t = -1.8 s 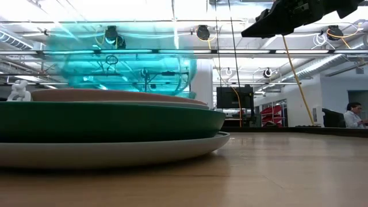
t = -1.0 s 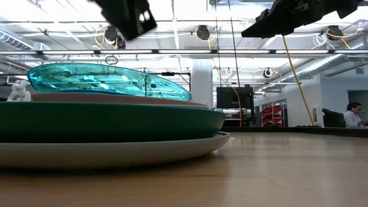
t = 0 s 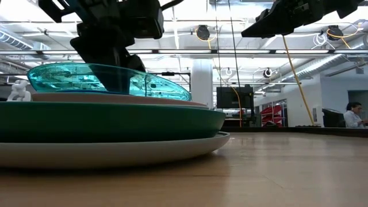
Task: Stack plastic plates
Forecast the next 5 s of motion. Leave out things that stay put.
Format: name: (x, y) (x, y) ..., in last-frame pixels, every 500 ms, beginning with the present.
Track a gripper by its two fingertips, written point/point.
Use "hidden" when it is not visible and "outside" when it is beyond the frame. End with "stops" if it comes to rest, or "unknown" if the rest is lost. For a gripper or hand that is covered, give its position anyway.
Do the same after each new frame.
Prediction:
robot's left gripper: (123, 98)/(116, 93) (126, 105)/(119, 100) (129, 112)/(122, 108) (128, 107)/(122, 106) (144, 51)/(140, 51) (131, 37)/(127, 37) (114, 50)/(111, 51) (109, 51)/(105, 51) (106, 48)/(102, 48) stops
robot's right gripper: (244, 33)/(242, 34) (244, 33)/(242, 34) (244, 35)/(243, 36) (244, 35)/(243, 36) (244, 6)/(242, 10) (260, 22)/(260, 27) outside outside outside (328, 104)/(328, 104) (248, 58)/(248, 58)

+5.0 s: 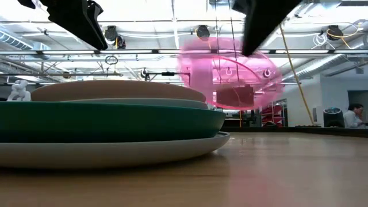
robot's left gripper: (106, 48)/(102, 47) (106, 48)/(102, 47) (106, 48)/(102, 47) (106, 43)/(103, 43) (96, 39)/(92, 39) (96, 23)/(92, 20) (88, 32)/(84, 28) (86, 40)/(83, 36) (88, 59)/(84, 56) stops
robot's right gripper: (248, 58)/(248, 58) (193, 29)/(193, 29) (187, 58)/(183, 58) (203, 46)/(197, 46) (241, 52)/(238, 53) (270, 31)/(266, 34) (287, 34)/(283, 37) (291, 51)/(289, 53) (289, 58)/(287, 60) (288, 56)/(286, 57) (288, 49)/(285, 51)

